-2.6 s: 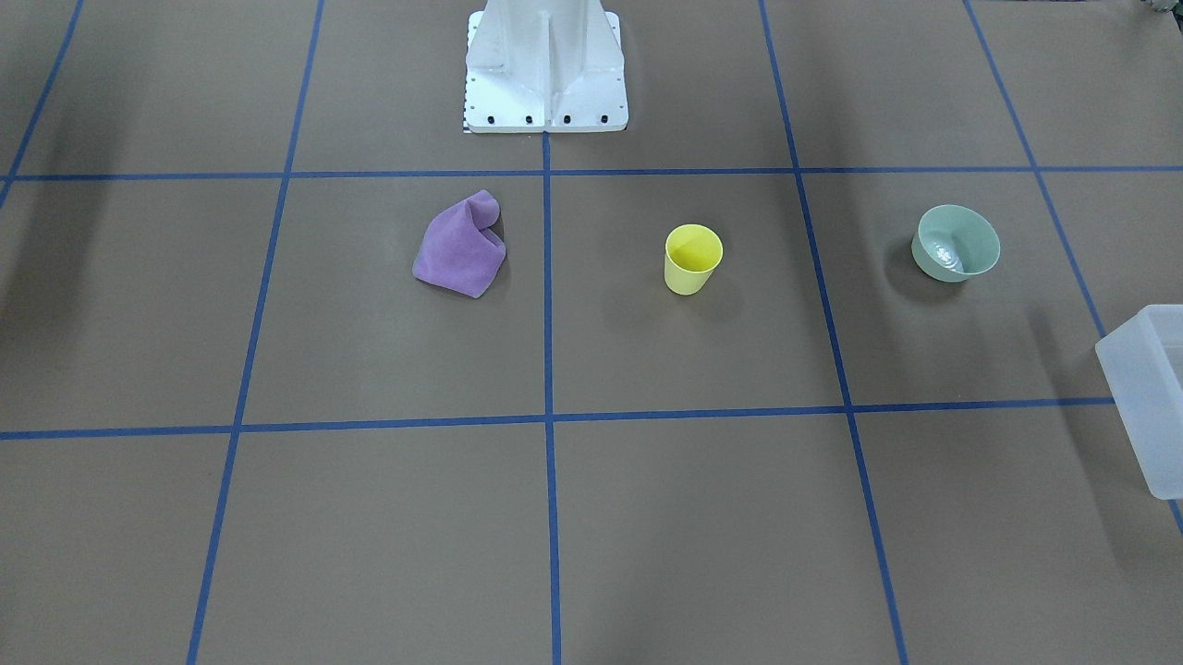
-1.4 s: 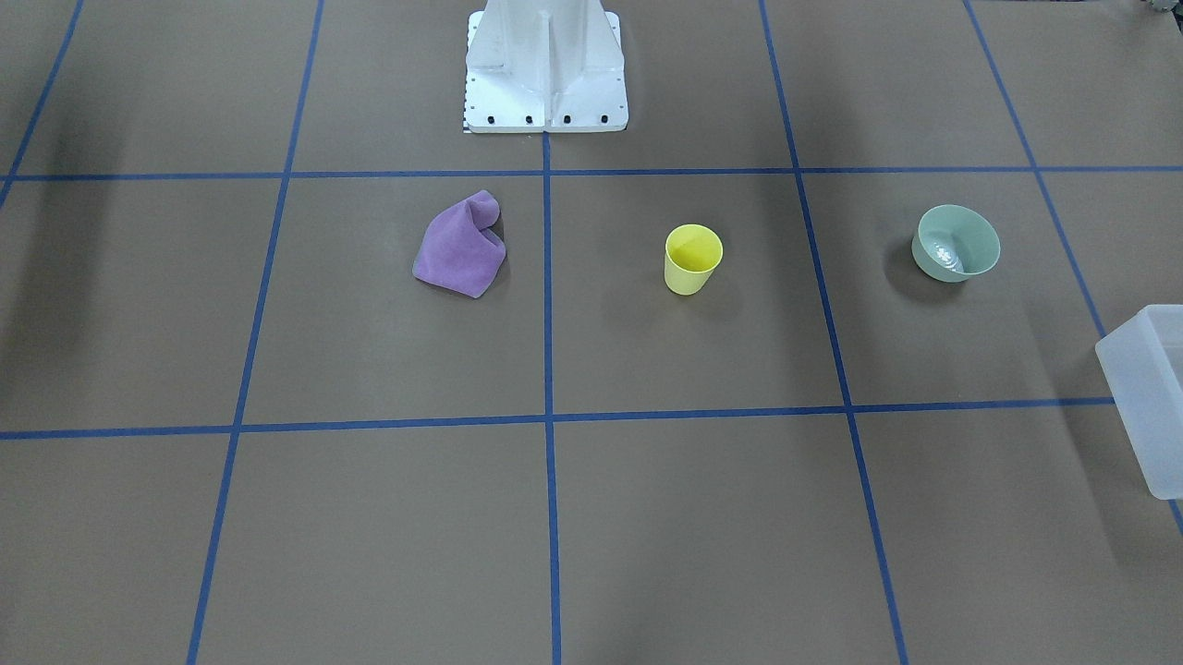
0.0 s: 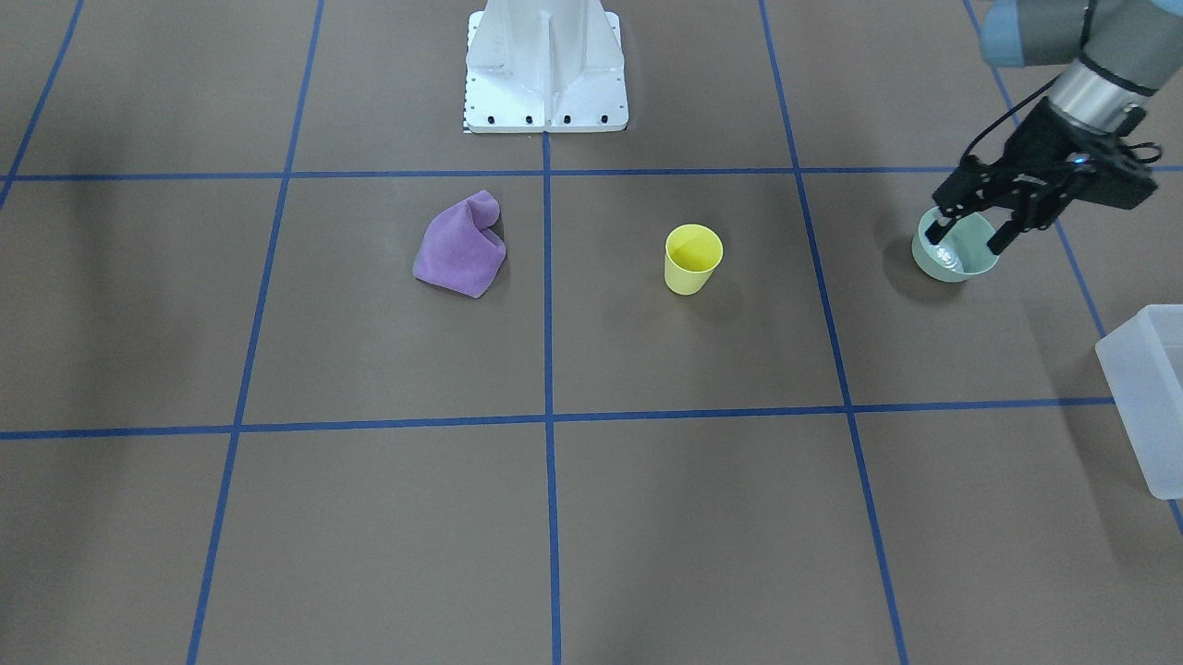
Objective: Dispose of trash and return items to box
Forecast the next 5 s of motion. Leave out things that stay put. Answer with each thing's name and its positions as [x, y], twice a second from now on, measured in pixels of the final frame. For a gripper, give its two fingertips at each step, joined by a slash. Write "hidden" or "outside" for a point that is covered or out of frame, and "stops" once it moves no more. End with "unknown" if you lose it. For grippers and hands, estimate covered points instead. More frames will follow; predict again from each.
yellow cup: [691, 259] [691, 259] [690, 258] [686, 257] [682, 255] [806, 257] [929, 259] [1035, 260] hidden hidden hidden
robot's left gripper: [995, 252]/[937, 242] [854, 268]/[795, 261] [773, 258]/[718, 253] [743, 250]/[698, 244] [710, 252]/[708, 252] [736, 253]/[735, 253] [870, 250]/[869, 250] [1116, 268]/[1114, 268] outside outside outside

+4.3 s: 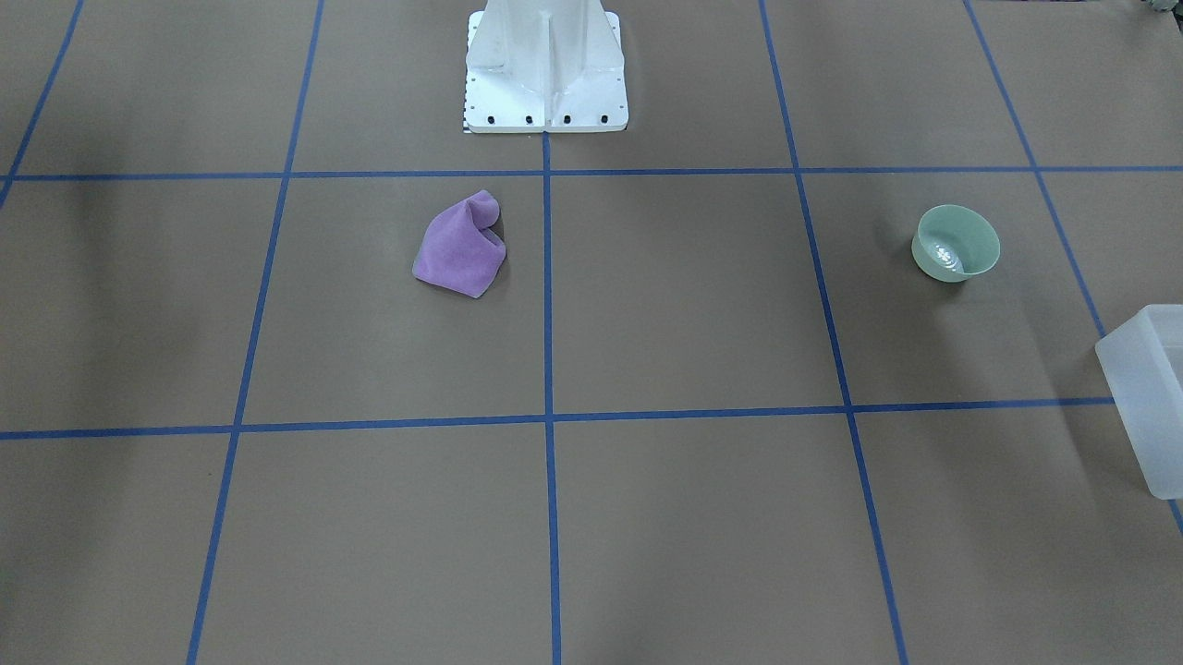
pale green bowl: [956, 244] [956, 244] [956, 244] [956, 244] [956, 244] [955, 244] [954, 245] [953, 245] [974, 241] [1012, 233] hidden
robot's left gripper: outside outside outside outside outside [1102, 299]/[1040, 283] [1039, 274]/[983, 258] [1007, 261]/[980, 251] [991, 255]/[991, 255] [1030, 240]/[1029, 239] [1161, 257]/[1160, 257]

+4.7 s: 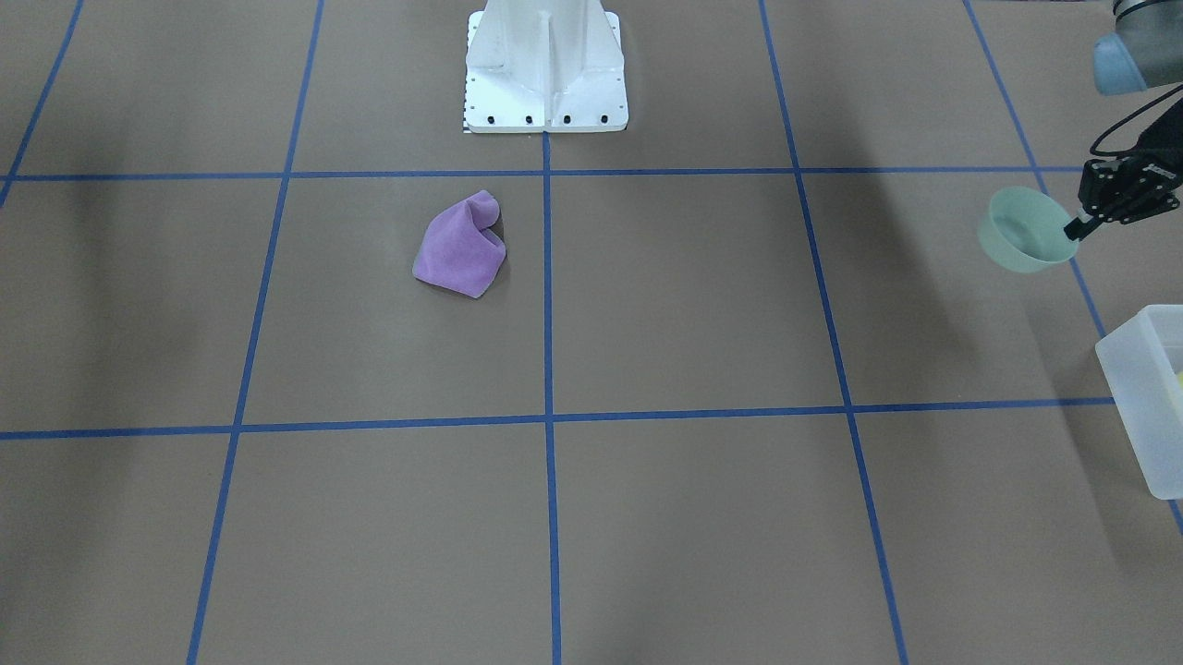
robot's left gripper: [1071, 240]/[1070, 239] outside outside outside outside outside outside outside outside outside outside
robot's right gripper: outside outside outside outside outside outside outside outside outside [22, 227]/outside [250, 252]/[169, 254]

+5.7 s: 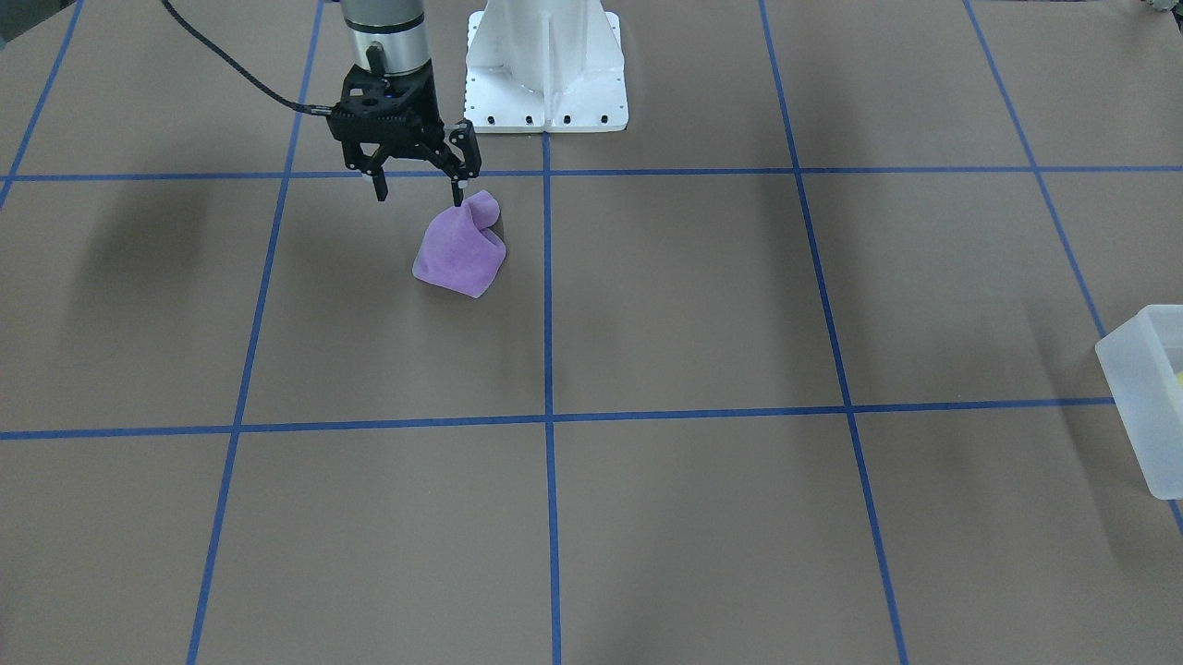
purple cloth: [460, 248] [460, 248] [447, 253] [402, 271] [357, 290] hidden hidden hidden hidden hidden hidden
robot's right gripper: [458, 204]/[390, 199] [486, 204]/[423, 200] [466, 210]/[451, 209] [450, 209]/[448, 209] [332, 240]/[330, 240] [57, 261]/[54, 261] outside outside outside outside outside

